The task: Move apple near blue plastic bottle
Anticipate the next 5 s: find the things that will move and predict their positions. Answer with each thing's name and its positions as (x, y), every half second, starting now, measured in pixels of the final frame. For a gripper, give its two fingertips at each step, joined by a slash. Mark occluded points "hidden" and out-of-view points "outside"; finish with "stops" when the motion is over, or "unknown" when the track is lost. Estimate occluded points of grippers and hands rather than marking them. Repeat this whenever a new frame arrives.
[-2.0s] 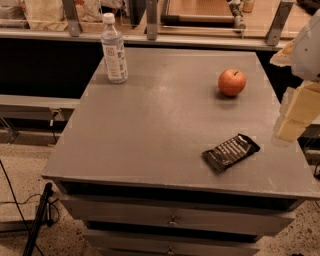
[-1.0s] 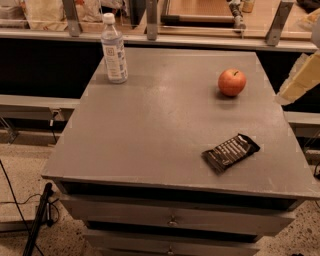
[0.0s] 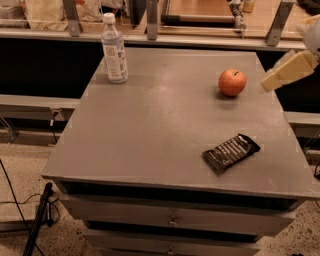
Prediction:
red apple: (232, 83) (232, 83) (232, 83) (232, 83) (232, 83) (232, 83) (232, 83) (231, 79) (228, 69) (226, 59) (210, 59)
robot gripper with yellow fingers: (260, 88)/(296, 26) (244, 74)/(292, 29) (229, 67)/(280, 34) (221, 72)/(271, 41) (214, 80)/(262, 52) (212, 86)/(259, 59) (210, 91)/(257, 67) (212, 88)/(247, 69) (212, 78)/(237, 60) (212, 68)/(227, 51) (197, 68)/(209, 51)

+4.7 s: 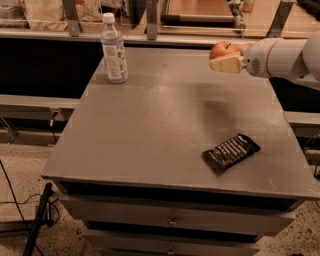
red apple: (225, 56) (202, 61) (178, 66) (162, 69) (156, 67) (149, 66) (143, 68) (140, 71) stops
robot gripper with yellow fingers: (211, 65)/(224, 48) (189, 69)/(201, 53) (167, 74)/(178, 58) (152, 77)/(162, 61) (146, 76)/(156, 59) (139, 76)/(148, 58) (134, 78)/(142, 59) (131, 81)/(140, 62) (130, 80)/(140, 62) (131, 81)/(144, 59) (136, 84)/(158, 51)

